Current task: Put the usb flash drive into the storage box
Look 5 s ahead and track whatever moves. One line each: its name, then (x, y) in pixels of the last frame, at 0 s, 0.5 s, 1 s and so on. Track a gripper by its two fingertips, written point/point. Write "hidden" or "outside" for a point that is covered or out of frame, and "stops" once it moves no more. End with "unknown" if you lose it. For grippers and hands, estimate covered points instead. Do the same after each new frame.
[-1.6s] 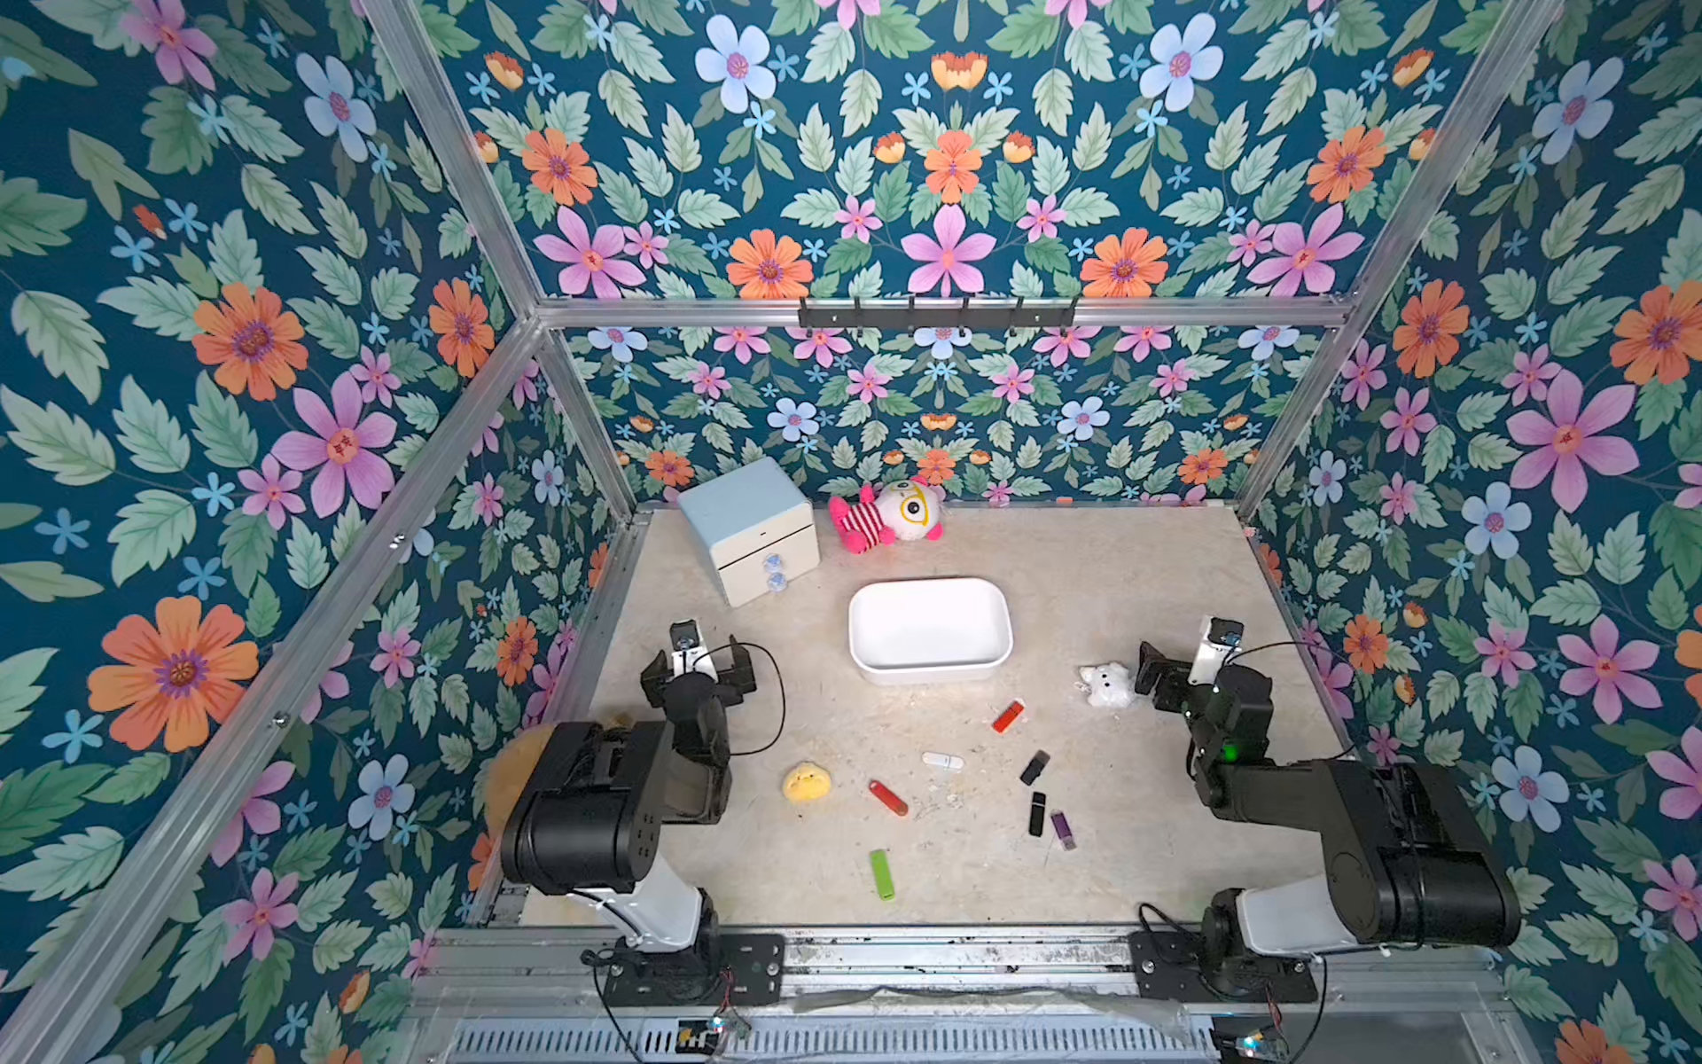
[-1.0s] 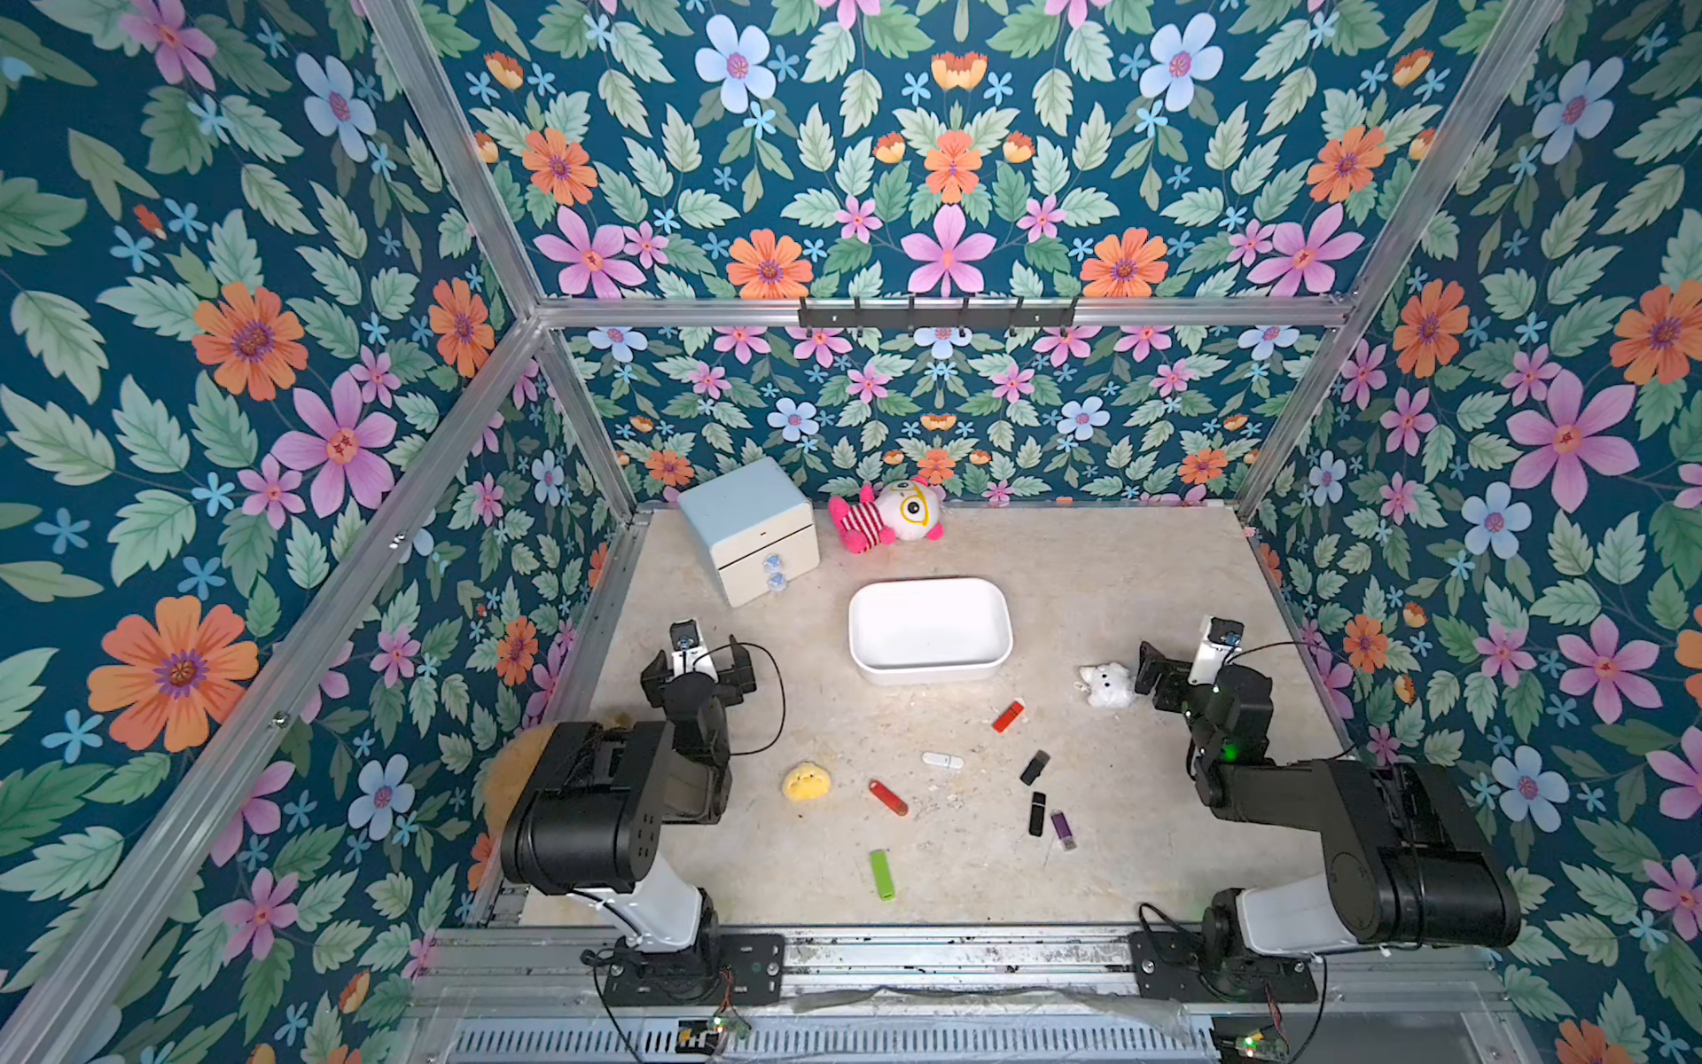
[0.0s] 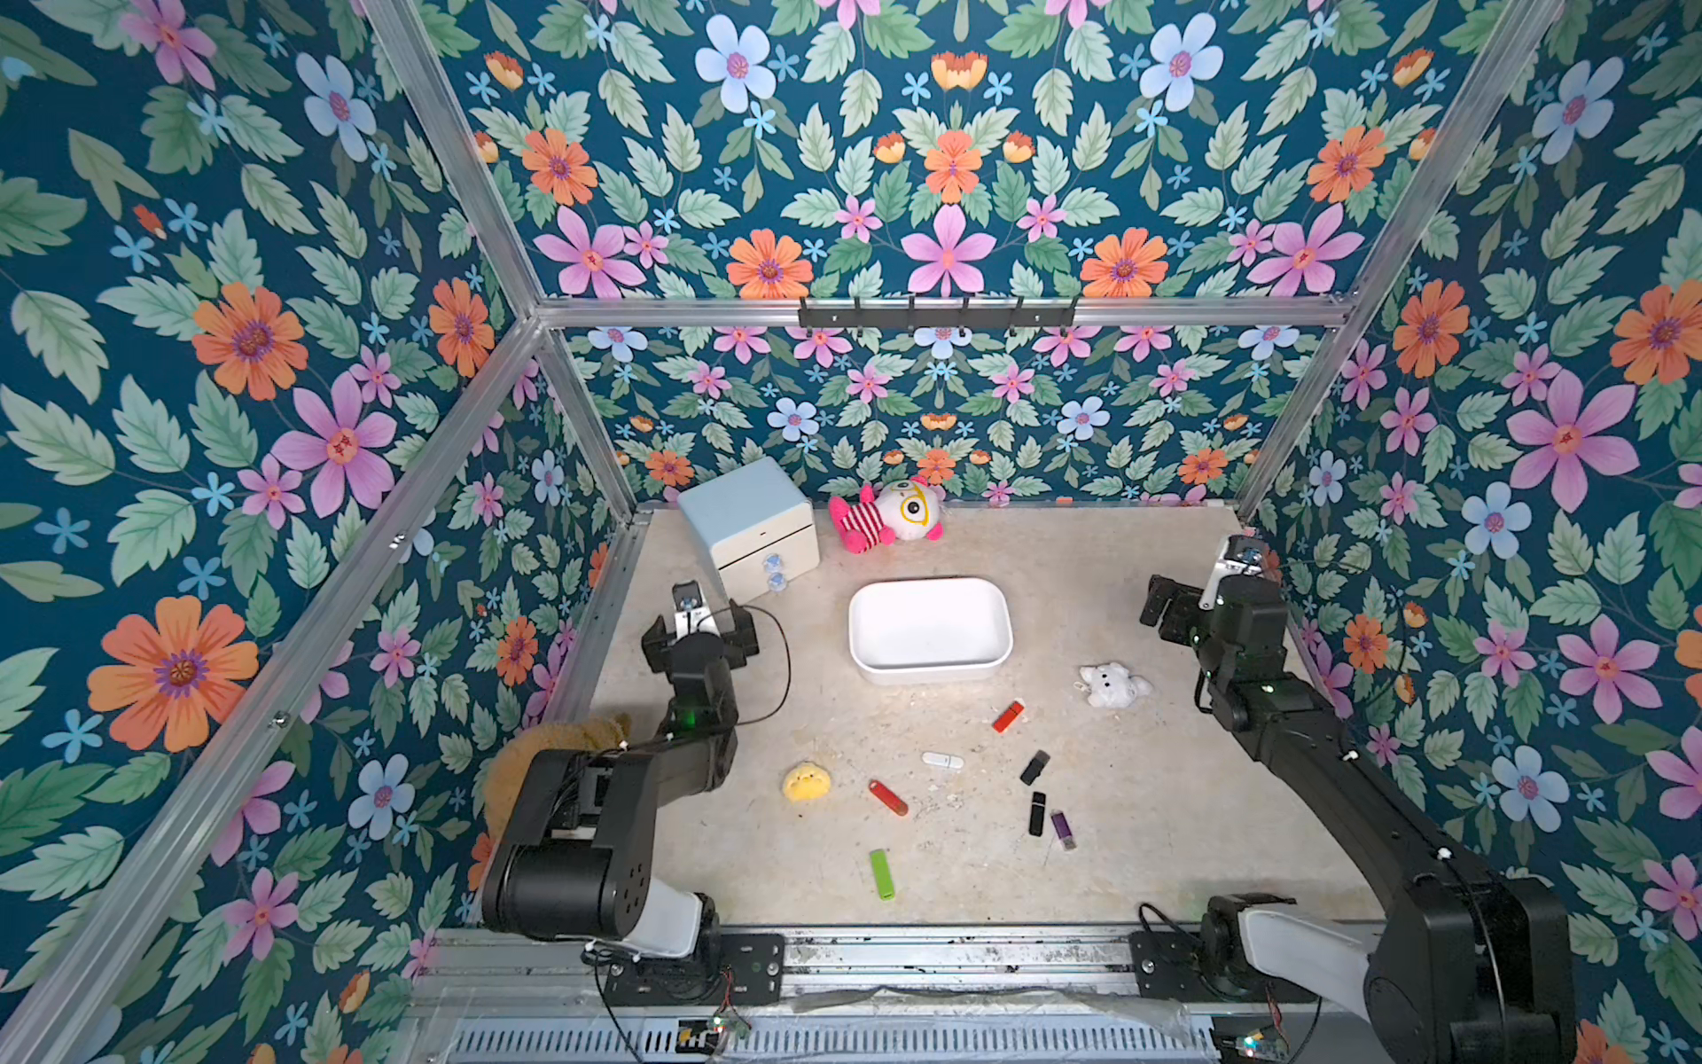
robot's left gripper: (656, 619)/(723, 603) (693, 614)/(762, 602) (735, 718)/(803, 697) (750, 773)/(818, 749) (761, 787)/(830, 764) (765, 799)/(834, 777) (779, 822)/(850, 804) (810, 851)/(877, 841) (843, 869)/(899, 863) (853, 880)/(884, 876) (859, 880)/(869, 879)
robot's right gripper: (1155, 581)/(1223, 597) (1069, 690)/(1137, 695) (1075, 817)/(1124, 821) (1058, 827)/(1098, 825) (1051, 829)/(1082, 825) (1054, 833)/(1075, 829) (1062, 835)/(1065, 835) (1062, 829)/(1069, 829) (1079, 815)/(1087, 814) (1077, 800)/(1085, 800) (1070, 775)/(1078, 775)

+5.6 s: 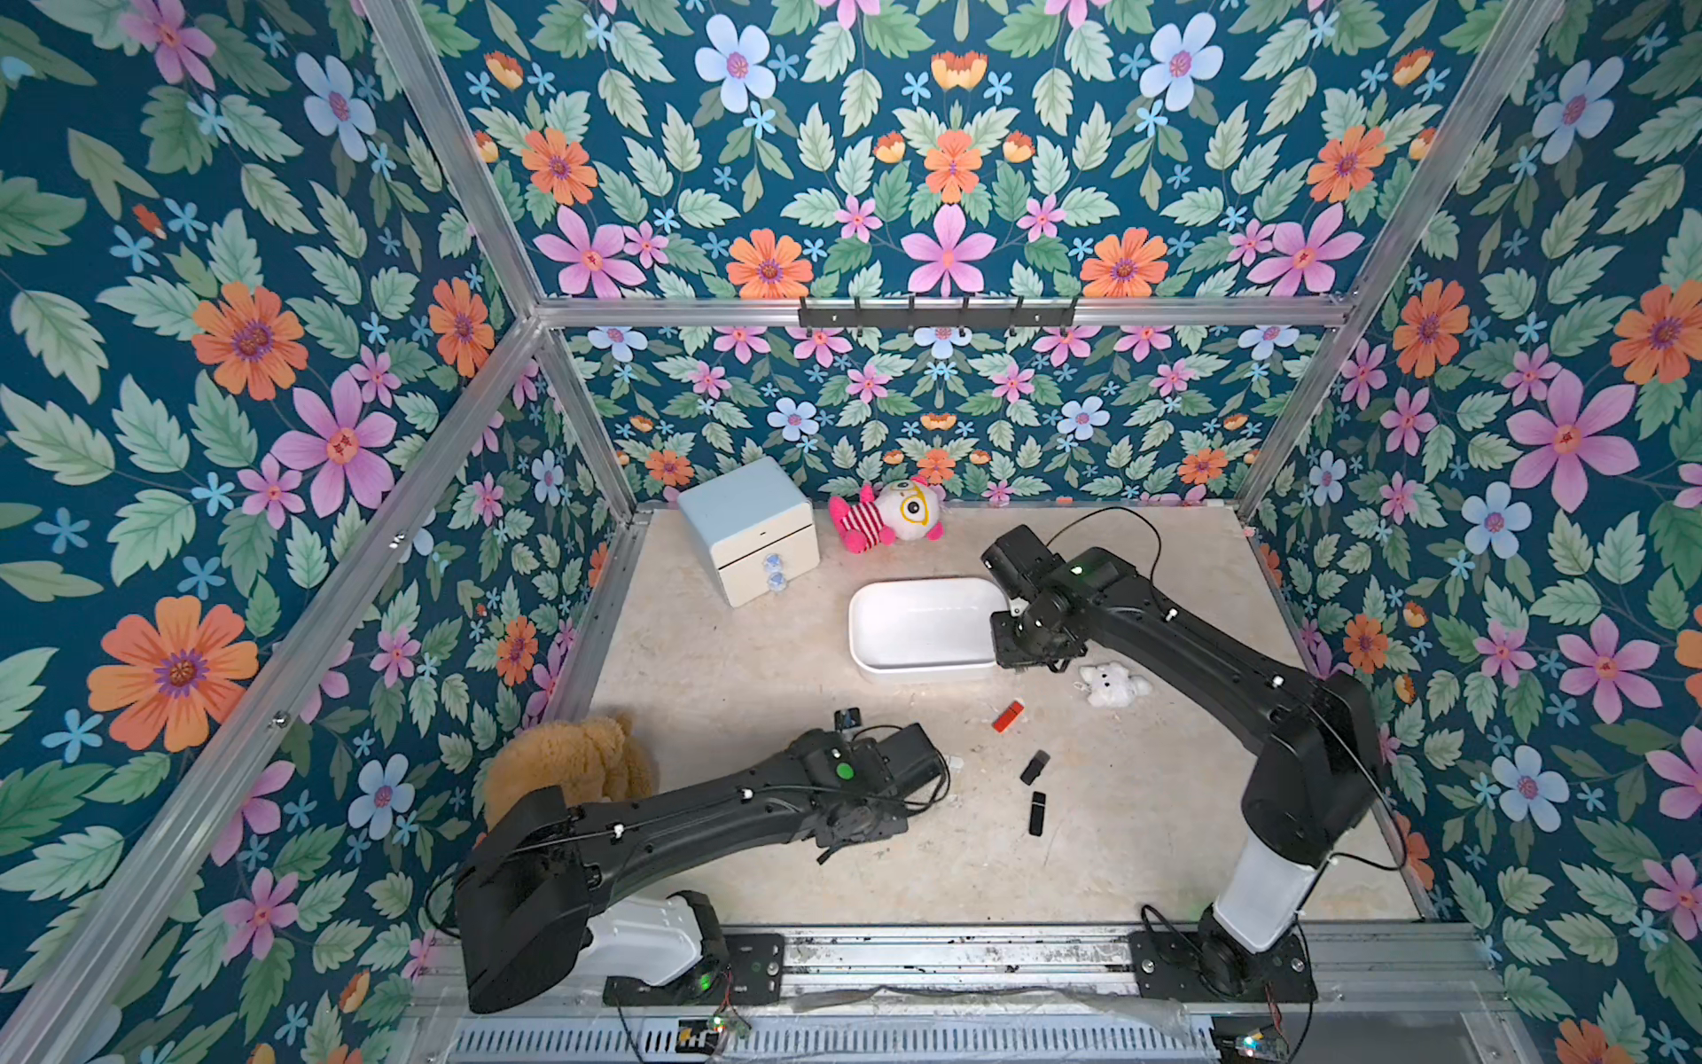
robot's left gripper: (862, 818)/(875, 816) (819, 764)/(832, 762) (813, 758)/(826, 756) (817, 750)/(830, 748) (820, 743)/(833, 741) (822, 737)/(835, 735) (855, 659)/(868, 658) (882, 620)/(893, 620) (883, 622)/(893, 623) stops
robot's right gripper: (1013, 653)/(1021, 653) (971, 618)/(978, 617) (971, 617)/(978, 616) (979, 625)/(985, 623) (978, 625)/(986, 623) (974, 623)/(989, 619) (1004, 573)/(1023, 570) (1084, 623)/(1111, 624) (1084, 653)/(1113, 656) (1080, 668)/(1108, 671) (1066, 680)/(1101, 683)

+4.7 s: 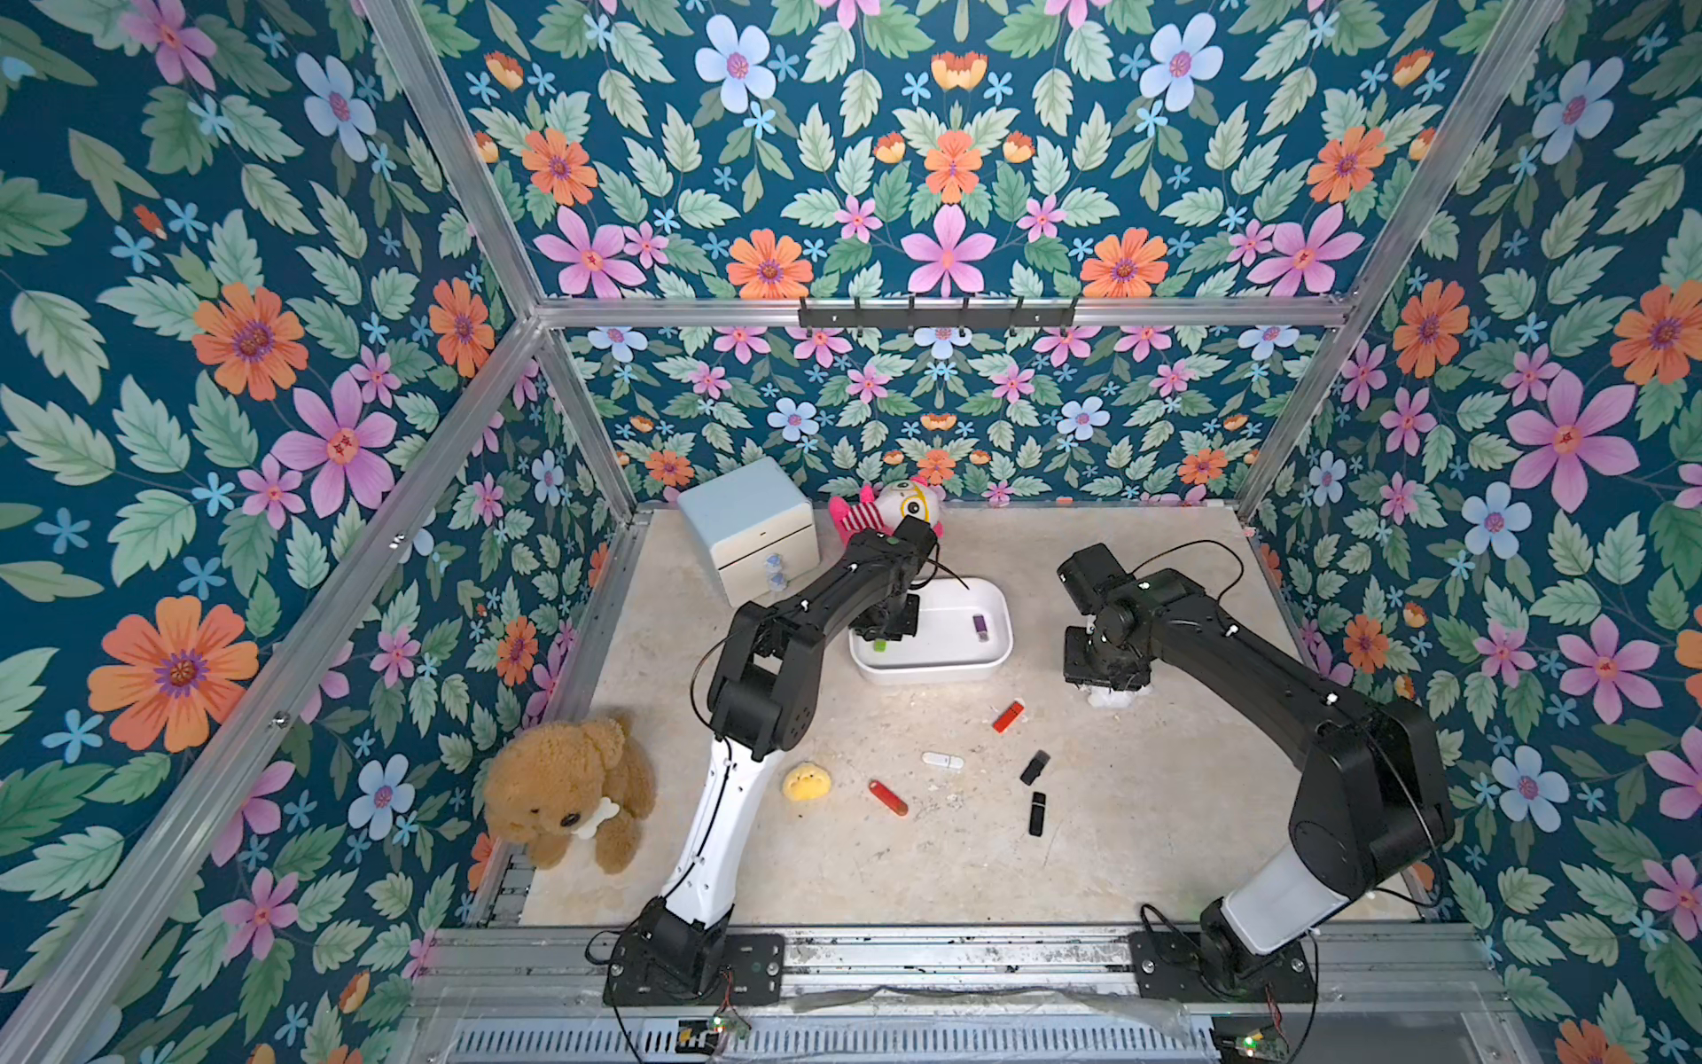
robot's left gripper: (876, 634)/(886, 635) (872, 633)/(894, 635) (876, 586)/(912, 587) (847, 630)/(890, 632) (833, 697)/(878, 700) (827, 724)/(872, 728) (830, 739)/(874, 744) (834, 732)/(878, 736) (834, 735)/(879, 740) (831, 759)/(876, 766) (835, 780)/(881, 787)
robot's right gripper: (1075, 674)/(1108, 678) (1063, 681)/(1100, 685) (1058, 706)/(1097, 709) (1039, 760)/(1080, 763) (1017, 770)/(1055, 773) (1017, 772)/(1052, 775) (1018, 773)/(1050, 775) (1020, 766)/(1052, 771) stops

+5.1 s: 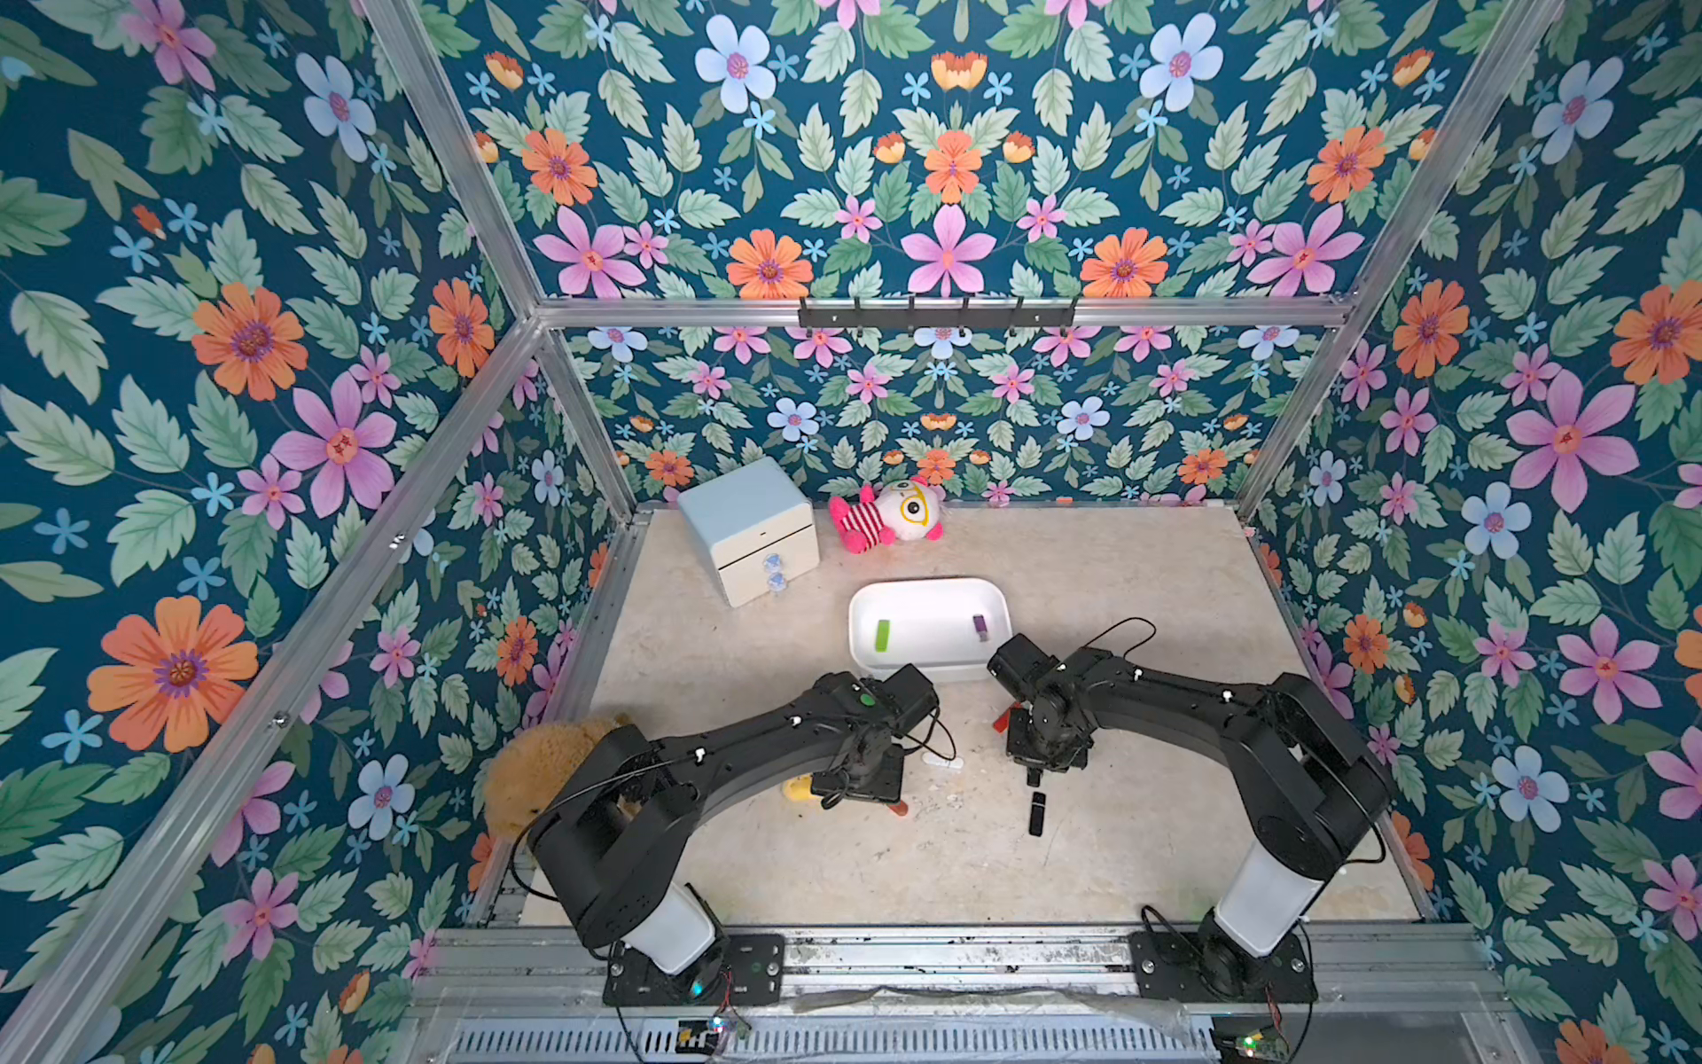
black usb flash drive: (1034, 769) (1034, 769) (1034, 769) (1034, 769) (1034, 765) (1030, 729) (1008, 666) (982, 624) (962, 624) stops
red usb flash drive: (888, 795) (888, 795) (888, 795) hidden hidden hidden hidden hidden (821, 689) stops
robot's left gripper: (836, 785)/(881, 790) (858, 789)/(903, 792) (860, 797)/(902, 801) (874, 803)/(898, 804) (877, 807)/(890, 808) (878, 806)/(891, 807) (889, 735)/(902, 735) (827, 681)/(840, 679) (816, 685)/(828, 684) stops
robot's right gripper: (1030, 765)/(1042, 768) (1030, 766)/(1042, 768) (1030, 766)/(1042, 768) (1029, 765)/(1041, 766) (1028, 762)/(1040, 763) (1026, 717)/(1039, 719) (1009, 643)/(1022, 643) (970, 606)/(981, 606) (958, 616)/(969, 615) stops

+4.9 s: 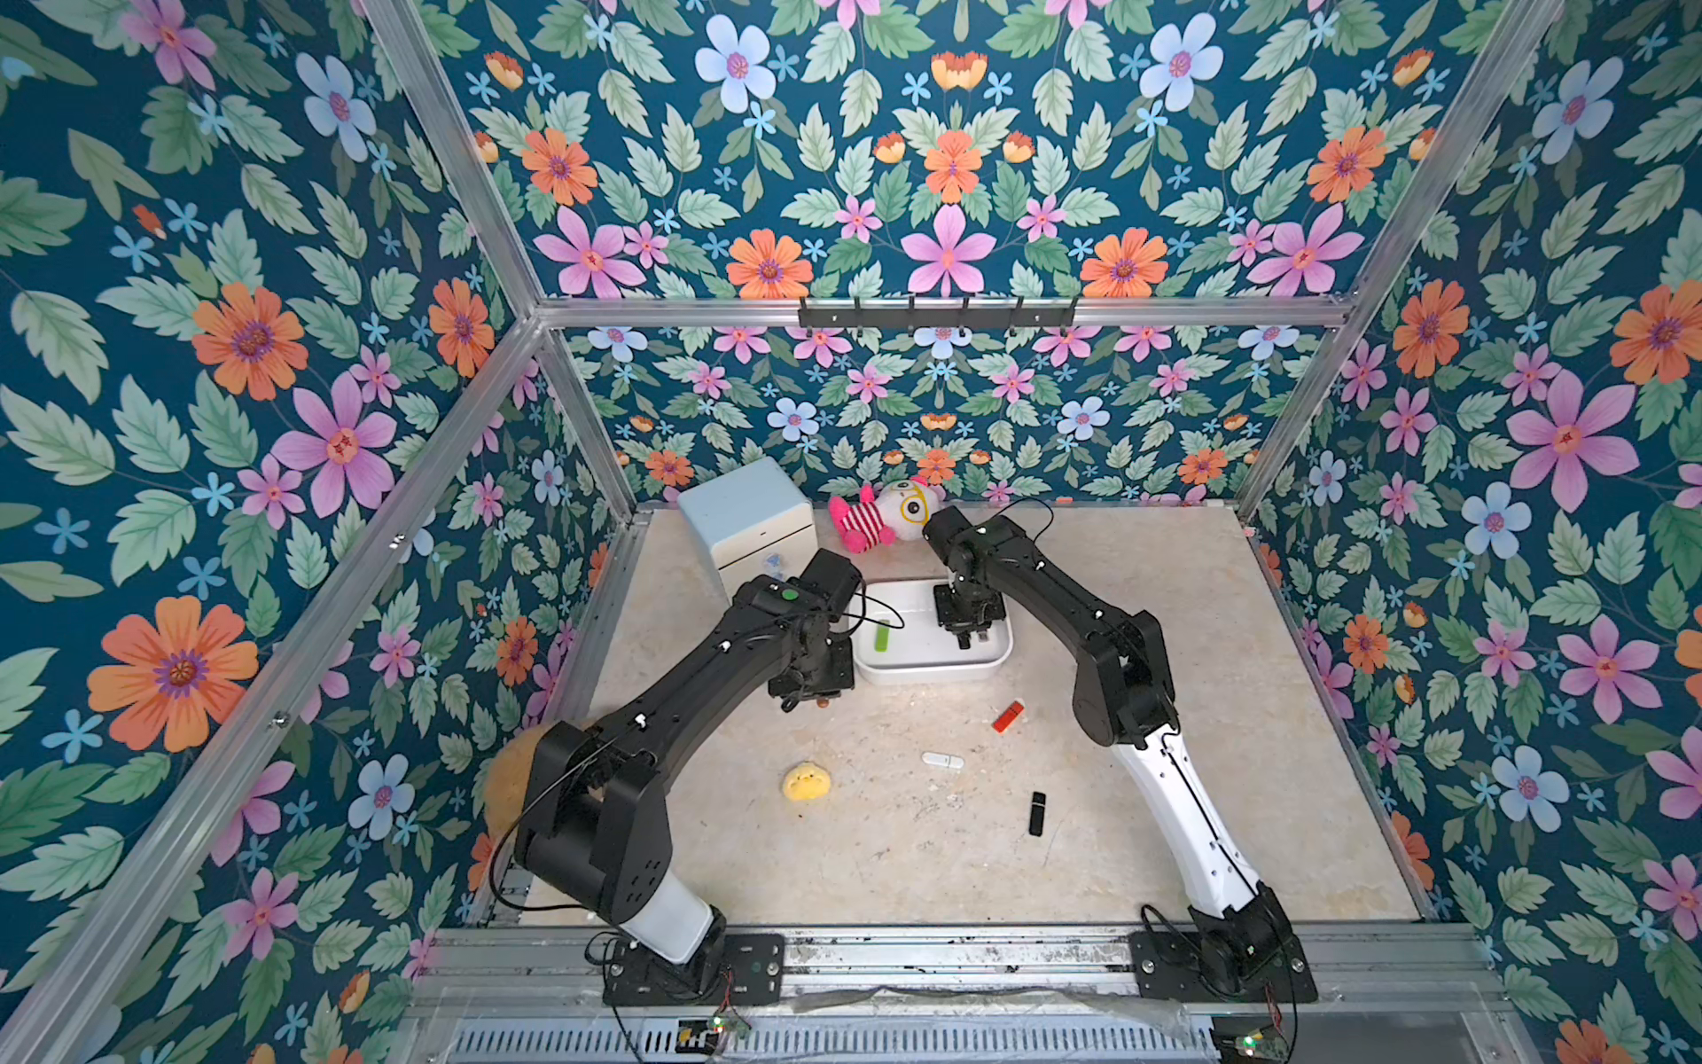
red usb flash drive: (819, 692) (827, 675) (844, 645) (875, 617) (899, 625) stops
robot's left gripper: (816, 690)/(829, 689) (821, 680)/(833, 679) (835, 641)/(848, 641) (876, 616)/(887, 617) (897, 622)/(908, 622) (898, 637)/(908, 638) (898, 636)/(913, 637) (895, 595)/(924, 597) (861, 598)/(896, 601) (838, 648)/(874, 650) (847, 675)/(883, 679)
robot's right gripper: (959, 628)/(969, 627) (956, 626)/(976, 624) (969, 577)/(997, 576) (1048, 669)/(1086, 672) (1079, 706)/(1123, 716) (1069, 737)/(1113, 747) (1054, 750)/(1099, 758) (1038, 767)/(1083, 773) (1015, 790)/(1055, 796) (1015, 806)/(1051, 813) (1021, 812)/(1043, 817)

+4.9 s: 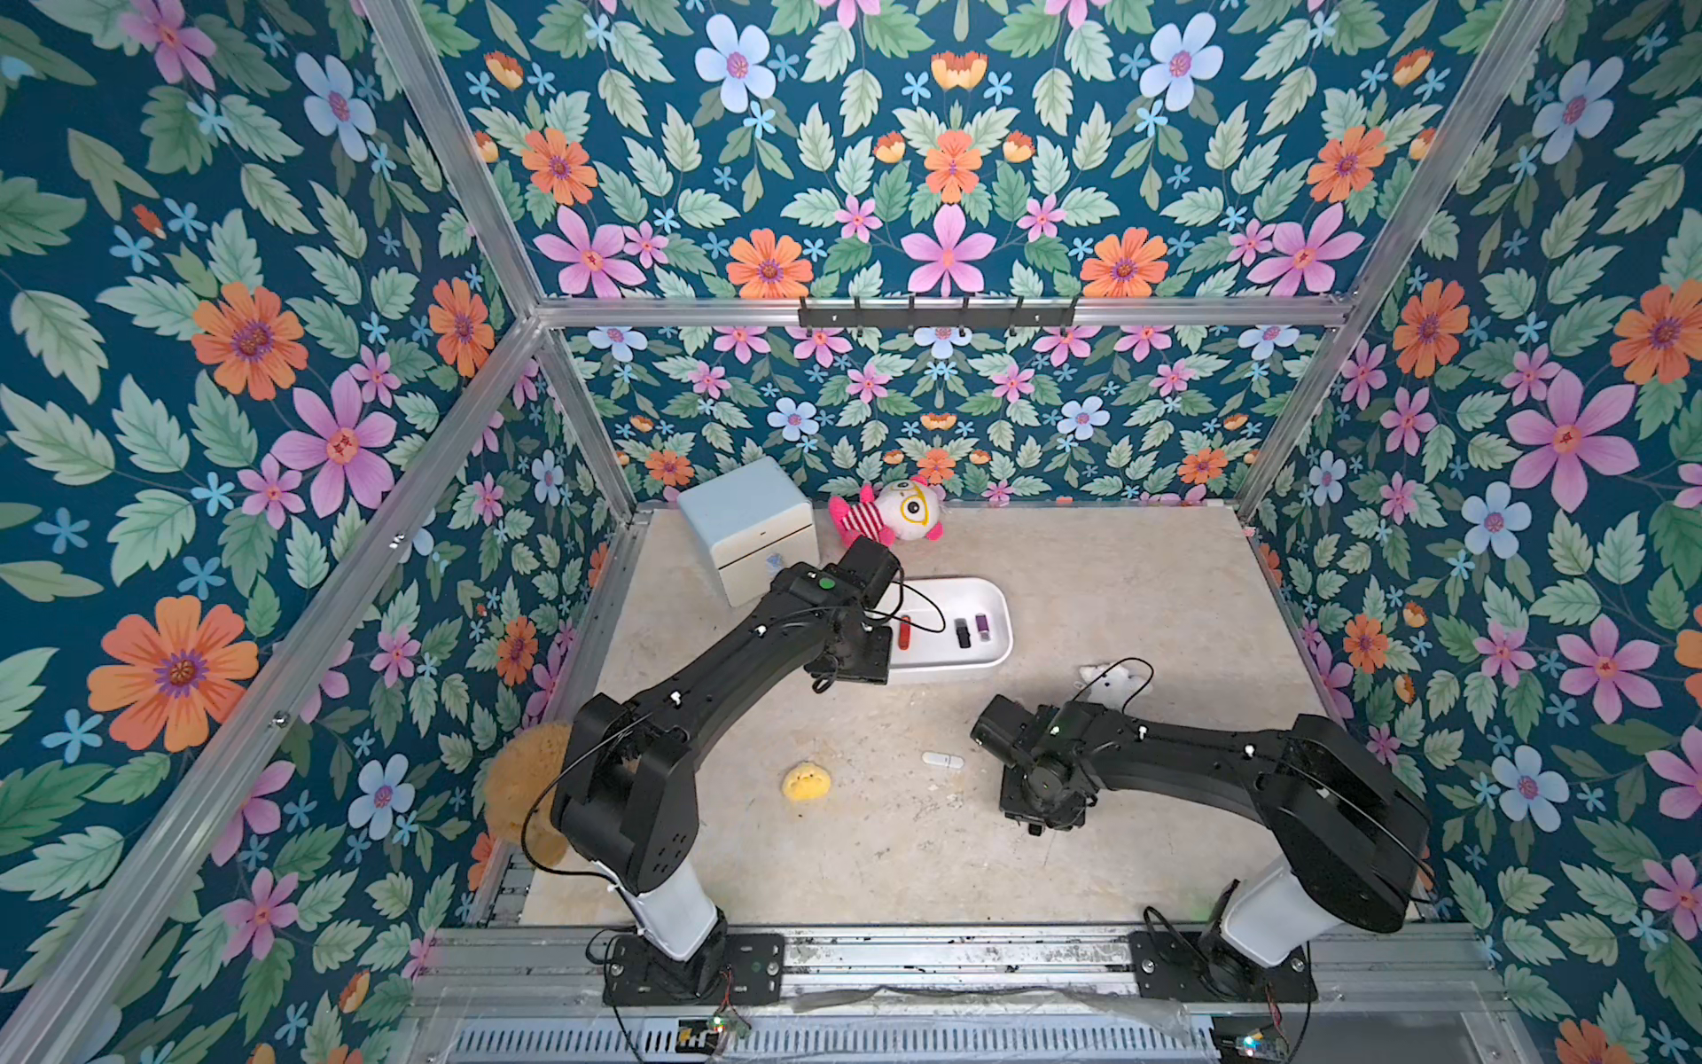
black usb flash drive: (1037, 814) (1033, 814) (1051, 812) (1105, 786) (1126, 781) (1133, 782) (1136, 781) (1129, 771) (1100, 728) (1049, 666) (989, 628)
white usb flash drive: (941, 761) (941, 761) (941, 761) (941, 761) hidden hidden hidden hidden hidden (880, 718) (851, 705)
robot's left gripper: (844, 669)/(880, 673) (856, 711)/(891, 718) (864, 740)/(900, 750) (893, 754)/(926, 770) (909, 756)/(944, 776) (915, 751)/(949, 773) (923, 743)/(955, 763) (926, 751)/(940, 759) (929, 757)/(938, 762) (906, 724)/(916, 728) (837, 678)/(848, 679)
robot's right gripper: (1019, 811)/(1044, 817) (1031, 817)/(1036, 818) (1045, 816)/(1052, 818) (1104, 778)/(1112, 782) (1125, 774)/(1133, 778) (1129, 774)/(1138, 778) (1133, 776)/(1141, 780) (1129, 767)/(1137, 771) (1103, 715)/(1112, 717) (1057, 653)/(1065, 655) (977, 609)/(985, 610)

